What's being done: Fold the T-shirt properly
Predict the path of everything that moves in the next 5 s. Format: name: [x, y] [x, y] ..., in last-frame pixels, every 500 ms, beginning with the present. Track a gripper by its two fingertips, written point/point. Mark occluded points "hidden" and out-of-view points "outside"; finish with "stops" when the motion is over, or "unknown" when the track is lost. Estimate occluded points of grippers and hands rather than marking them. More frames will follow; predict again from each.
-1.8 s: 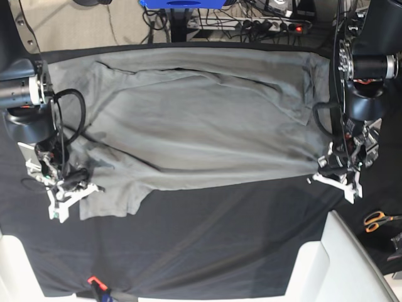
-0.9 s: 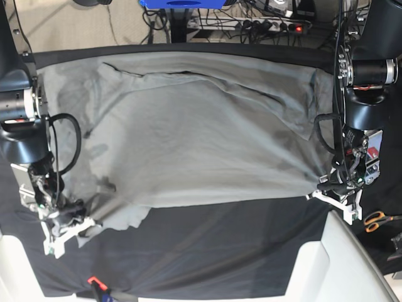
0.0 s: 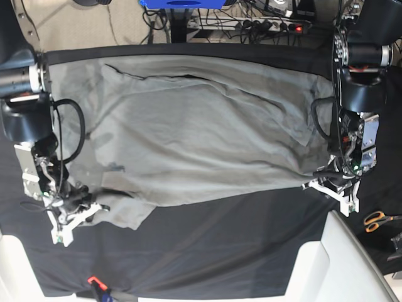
grey T-shirt: [181, 133] [182, 130] [180, 123] [180, 123] [180, 118] [180, 114] [180, 112] [180, 109] [180, 107] stops
robot's left gripper: [323, 191]/[322, 191] [326, 176]/[325, 176] [321, 179]/[320, 179] [314, 180]/[313, 180] [317, 167]/[316, 167] [318, 160]/[317, 160] [315, 150]/[314, 149] [319, 141]/[318, 140] [322, 133]/[321, 133] [323, 133]/[322, 133] [321, 127]/[320, 127]
robot's right gripper: [90, 221]/[89, 221] [88, 202]/[87, 202] [71, 191]/[70, 191] [74, 180]/[74, 180] [75, 161]/[75, 160] [70, 149]/[70, 149] [76, 136]/[75, 136] [76, 126]/[76, 125] [76, 119]/[76, 119] [66, 114]/[66, 114] [68, 109]/[68, 109]

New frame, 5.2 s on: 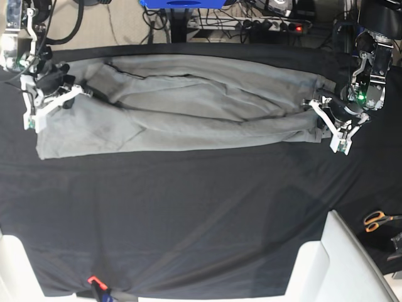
robot's left gripper: [321, 127]/[320, 126] [319, 126]/[318, 125] [324, 123]/[323, 123] [335, 127]/[318, 121] [355, 143]/[328, 135] [335, 119]/[335, 119] [363, 108]/[350, 108] [344, 109]/[322, 116] [327, 120]/[305, 126] [323, 121]/[305, 126] [313, 118]/[311, 118]
robot's right gripper: [68, 110]/[68, 109] [73, 105]/[52, 94] [71, 109]/[51, 97] [72, 109]/[51, 97] [71, 114]/[50, 103] stops

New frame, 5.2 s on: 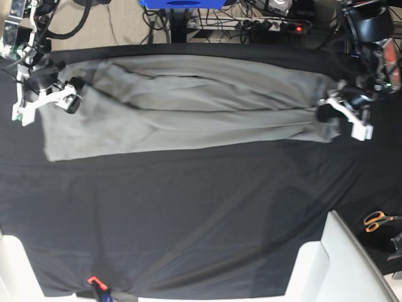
grey T-shirt: [187, 104] [197, 104] [183, 104] [169, 104] [161, 104] [158, 104] stops
robot's left gripper: [325, 120]/[323, 120] [334, 118]/[331, 118] [291, 121]/[288, 122] [238, 124]/[235, 124] [212, 124]/[209, 124] [201, 121]/[198, 121] [195, 123]/[192, 123] [179, 127]/[147, 121] [148, 147]/[119, 138] [215, 119]/[215, 119] [215, 85]/[215, 85]
robot's right gripper: [70, 114]/[49, 103] [71, 115]/[49, 104] [70, 115]/[49, 104] [67, 116]/[45, 106] [67, 117]/[45, 106] [67, 117]/[45, 106] [67, 117]/[45, 106] [67, 117]/[45, 106] [68, 117]/[46, 107] [101, 115]/[90, 114] [99, 117]/[98, 117]

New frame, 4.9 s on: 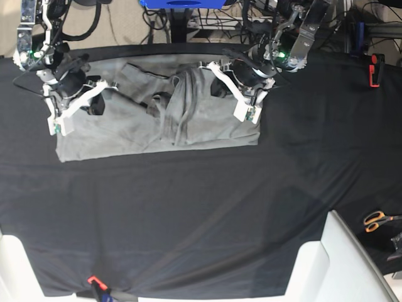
grey T-shirt: [156, 104] [156, 104] [156, 103] [156, 103] [156, 103] [156, 103] [156, 103] [156, 103] [149, 104] [143, 105] [163, 104]
robot's left gripper: [214, 92]/[214, 92] [206, 74]/[206, 73] [241, 96]/[241, 96] [321, 84]/[321, 84] [355, 70]/[355, 70] stops
robot's right gripper: [99, 117]/[98, 117] [99, 118]/[98, 118] [89, 118]/[88, 118] [51, 129]/[48, 128] [41, 118]/[25, 106] [74, 121]/[58, 111] [92, 121]/[75, 114] [83, 111]/[81, 110] [65, 121]/[64, 120] [74, 126]/[71, 126] [127, 117]/[124, 118]

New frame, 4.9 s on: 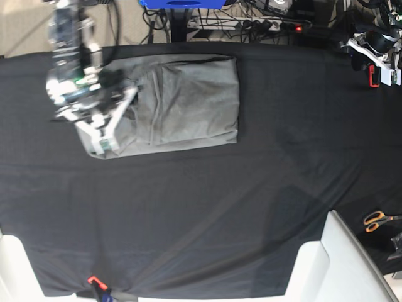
grey T-shirt: [160, 104] [177, 104] [181, 104] [185, 104] [188, 104] [189, 104] [190, 104] stops
robot's right gripper: [117, 118]/[114, 119] [166, 110]/[163, 111] [174, 117]/[171, 118] [200, 113]/[198, 114] [213, 109]/[211, 110] [216, 108]/[213, 109] [236, 100]/[215, 108] [259, 90]/[241, 105] [166, 125]/[166, 125] [174, 108]/[173, 108] [213, 127]/[213, 127]

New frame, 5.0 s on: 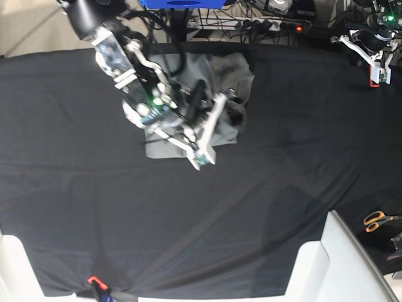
robot's left gripper: [354, 64]/[354, 64] [354, 69]/[354, 69] [354, 67]/[354, 67] [340, 75]/[340, 75] [258, 83]/[258, 83] [212, 93]/[212, 93] [224, 66]/[224, 66] [244, 88]/[244, 88] [291, 104]/[273, 102] [245, 96]/[224, 93] [219, 105]/[194, 100]
robot's right gripper: [213, 127]/[213, 127] [241, 135]/[241, 135] [215, 119]/[214, 119] [211, 87]/[211, 87] [108, 128]/[108, 128] [85, 121]/[85, 121] [75, 118]/[75, 118] [78, 117]/[78, 117] [78, 117]/[77, 117] [85, 111]/[85, 111] [85, 112]/[85, 111]

